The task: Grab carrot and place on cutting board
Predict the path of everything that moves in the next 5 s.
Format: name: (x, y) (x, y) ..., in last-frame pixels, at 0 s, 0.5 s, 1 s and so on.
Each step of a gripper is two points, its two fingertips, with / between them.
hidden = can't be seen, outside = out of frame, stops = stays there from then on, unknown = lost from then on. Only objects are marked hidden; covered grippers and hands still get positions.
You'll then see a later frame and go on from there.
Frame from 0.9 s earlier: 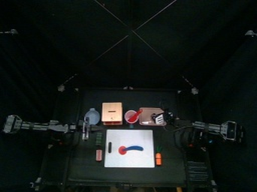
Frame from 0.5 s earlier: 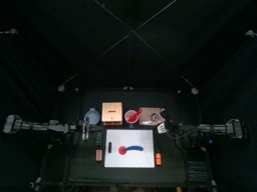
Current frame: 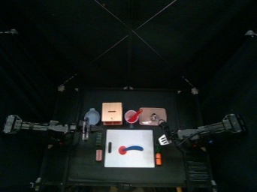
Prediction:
orange toy carrot: (159, 156) (159, 156) (159, 156) (159, 156) (158, 154) (151, 144) (145, 135) (141, 133) (137, 131) (135, 131) (134, 132)
right gripper: (158, 144)/(165, 137) (156, 148)/(165, 143) (155, 153)/(164, 149) (155, 155)/(163, 153) (155, 153)/(161, 151) (148, 144)/(154, 142) (142, 137)/(147, 134) (138, 135)/(143, 132) (135, 133)/(139, 130) (133, 133)/(138, 130) (132, 134)/(137, 131)

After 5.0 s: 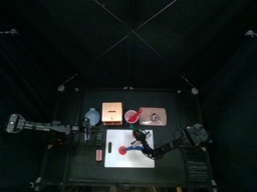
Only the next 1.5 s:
orange toy carrot: (134, 132) (135, 134) (135, 135) (135, 138)
right gripper: (132, 134)/(137, 131) (132, 135)/(137, 132) (132, 137)/(137, 134) (132, 139)/(138, 136)

